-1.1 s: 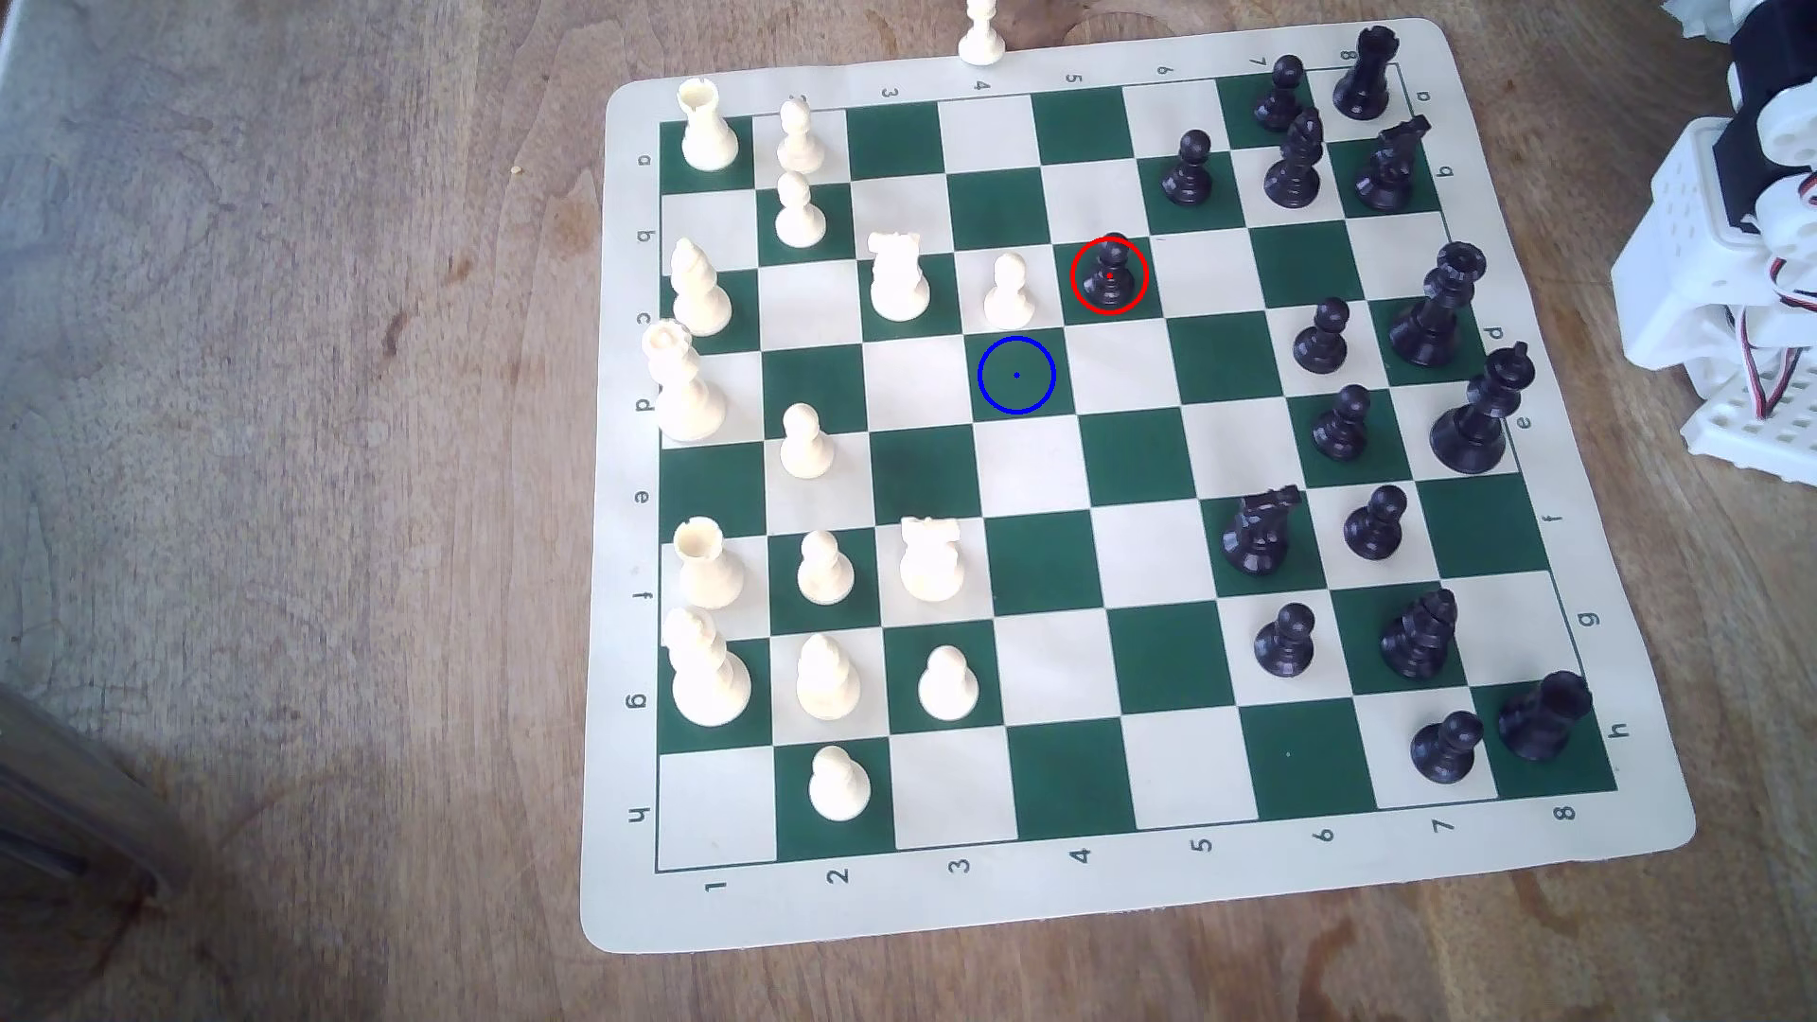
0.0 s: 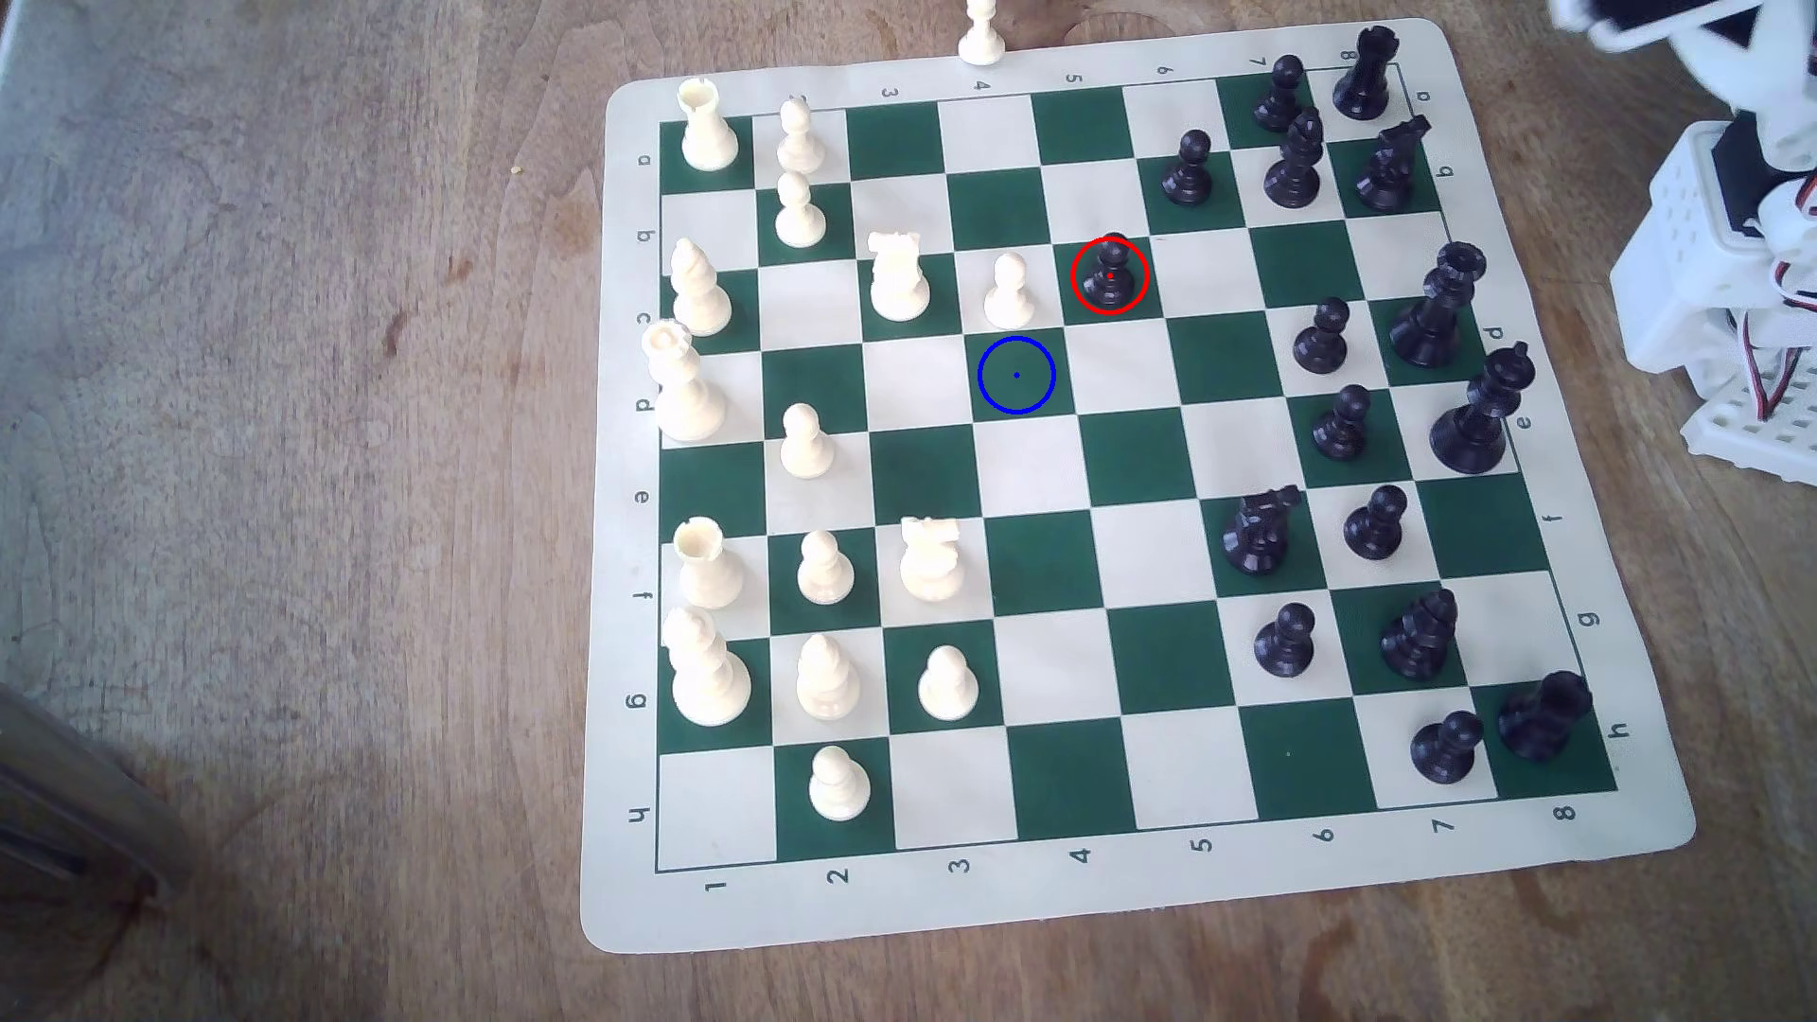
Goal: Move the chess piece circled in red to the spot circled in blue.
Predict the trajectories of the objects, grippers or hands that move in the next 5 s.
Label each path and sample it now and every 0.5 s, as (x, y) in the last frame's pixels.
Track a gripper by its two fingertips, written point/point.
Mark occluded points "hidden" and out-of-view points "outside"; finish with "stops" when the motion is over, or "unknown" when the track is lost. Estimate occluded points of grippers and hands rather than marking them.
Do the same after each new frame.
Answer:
black chess pawn: (1110, 273) (1110, 273) (1110, 273) (1110, 273) (1110, 273) (1110, 271) (1102, 277) (1083, 297) (1049, 337) (1033, 354) (1030, 361)
white gripper with red fingertips: outside (1182, 139)/(1183, 82) (1134, 257)/(1139, 184) (1104, 277)/(1117, 197) (1095, 286)/(1112, 213) (1094, 286)/(1110, 226) (1089, 287)/(1102, 239) (1071, 301)/(1083, 255) (1040, 347)/(1052, 299) (1029, 370)/(1039, 321) (1020, 386)/(1032, 331)

